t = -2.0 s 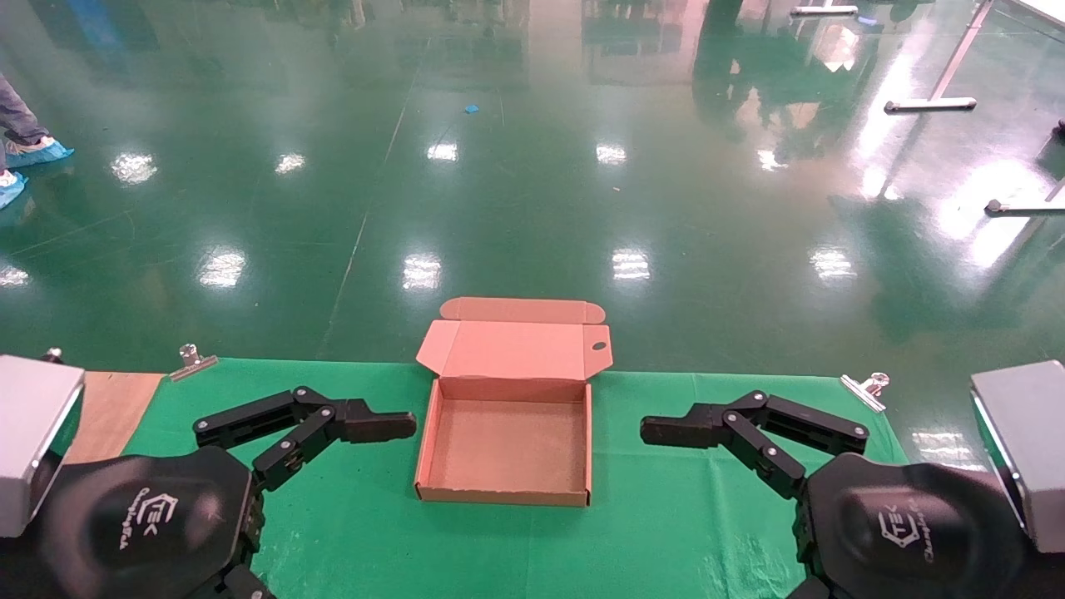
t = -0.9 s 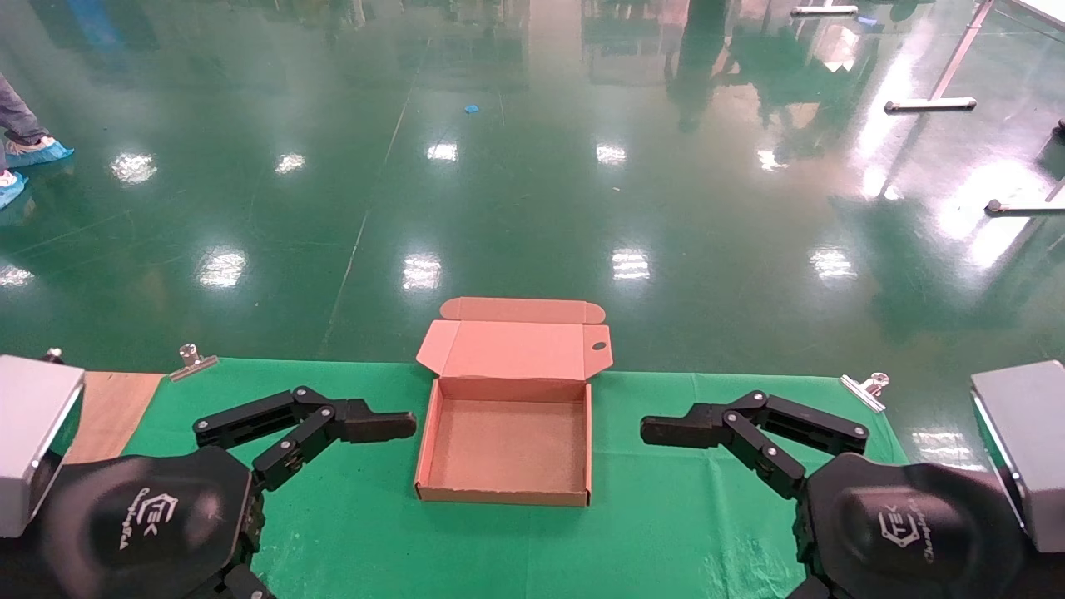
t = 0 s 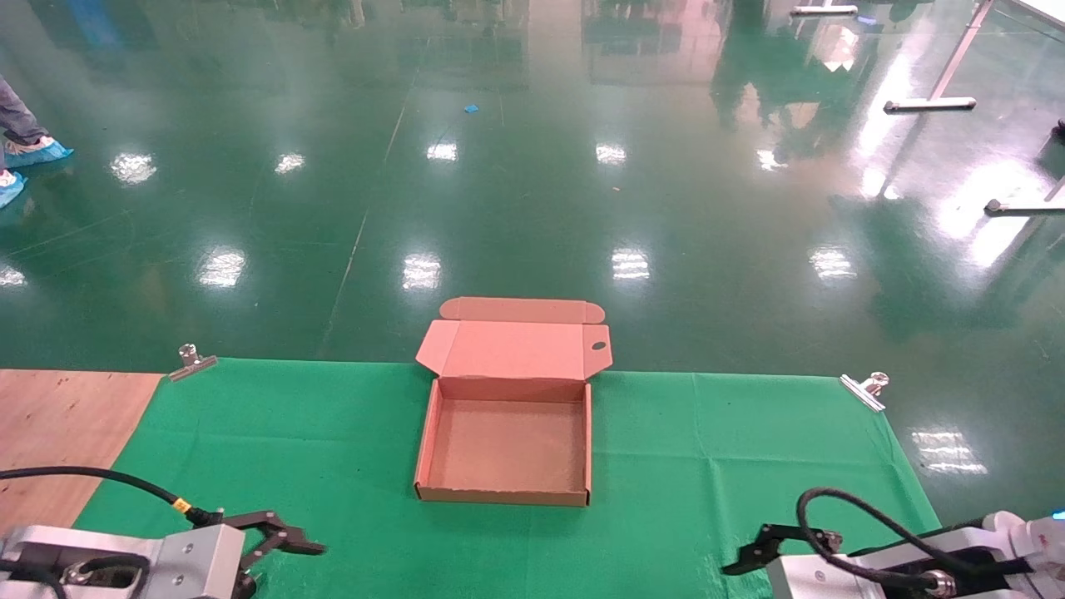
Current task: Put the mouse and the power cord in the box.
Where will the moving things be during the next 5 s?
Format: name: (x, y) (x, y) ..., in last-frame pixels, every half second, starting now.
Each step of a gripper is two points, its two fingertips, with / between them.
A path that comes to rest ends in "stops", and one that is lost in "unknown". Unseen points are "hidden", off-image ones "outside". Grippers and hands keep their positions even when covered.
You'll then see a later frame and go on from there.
black power cord: (190, 594) (190, 594) (190, 594) (190, 594) (190, 594) (190, 594) (183, 587) (186, 542) (275, 413) (365, 370) (443, 350)
black wired mouse: hidden hidden hidden hidden hidden hidden hidden (892, 586) (672, 436) (608, 387) (579, 368)
robot's left gripper: outside/(318, 558) outside/(237, 560) outside/(191, 557) outside/(177, 558) outside/(176, 561) outside/(168, 572) outside/(158, 589) (165, 550)/(171, 535) (256, 418)/(261, 405) (364, 341)/(369, 328) (435, 332)/(439, 320)
robot's right gripper: outside outside outside/(797, 593) outside/(790, 593) outside/(788, 591) outside outside (781, 566)/(778, 559) (697, 434)/(695, 428) (595, 356)/(594, 350) (573, 329)/(572, 323)

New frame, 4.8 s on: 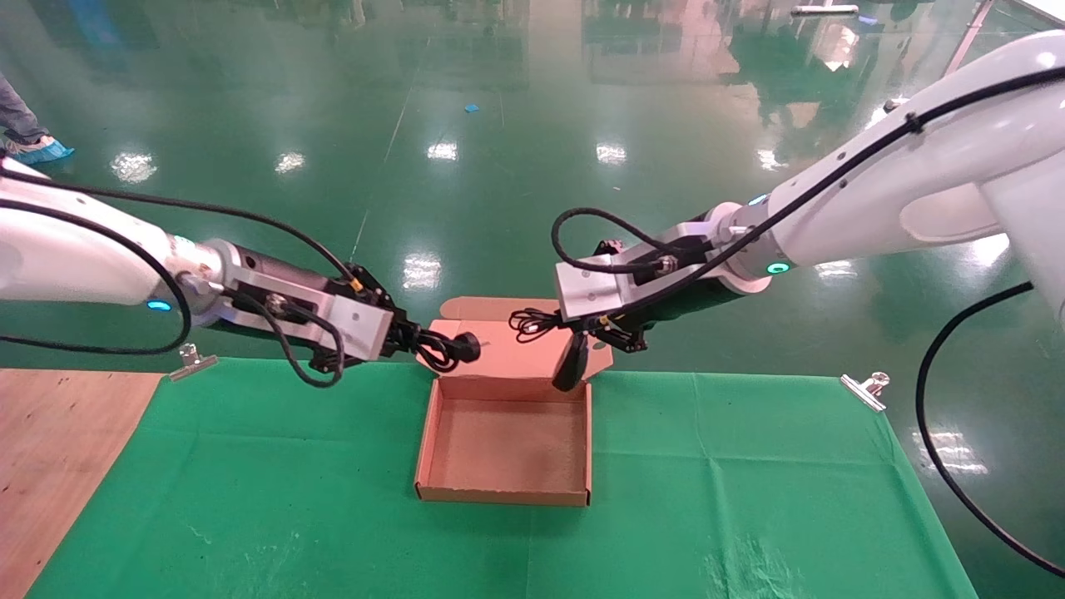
black power cord: (419, 344) (479, 359) (507, 392) (512, 430) (513, 445) stops
black wired mouse: (569, 358) (594, 384) (617, 391) (642, 388) (645, 400) (594, 400) (563, 387) (555, 424) stops
robot's left gripper: (403, 339)/(408, 327) (473, 340)/(475, 329) (498, 404)/(501, 394) (500, 434)/(504, 424) (503, 449)/(510, 429) (465, 462)/(472, 415) (377, 479)/(371, 410) (348, 488)/(338, 415) stops
robot's right gripper: (574, 335)/(572, 329) (590, 341)/(589, 335) (625, 361)/(623, 355) (632, 367)/(630, 362) (621, 372)/(619, 366) (581, 367)/(580, 362) (538, 360)/(537, 355) (514, 416)/(513, 410) (523, 454)/(522, 449) (523, 458)/(520, 447) (522, 483)/(516, 450)

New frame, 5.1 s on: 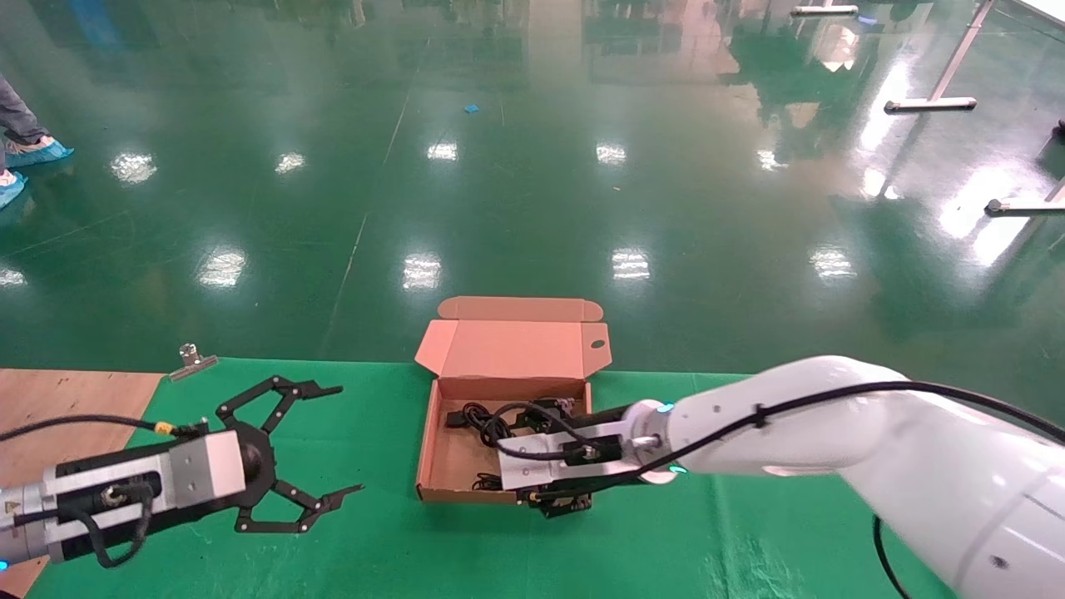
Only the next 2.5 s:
robot's left gripper: (352, 476)/(338, 401) (365, 456)/(345, 374) (379, 462)/(359, 367) (391, 515)/(381, 395) outside/(399, 451) outside/(399, 449)
robot's right gripper: (518, 498)/(512, 457) (499, 541)/(507, 470) (513, 544)/(532, 457) (580, 566)/(595, 450) outside/(663, 478) outside/(660, 478)

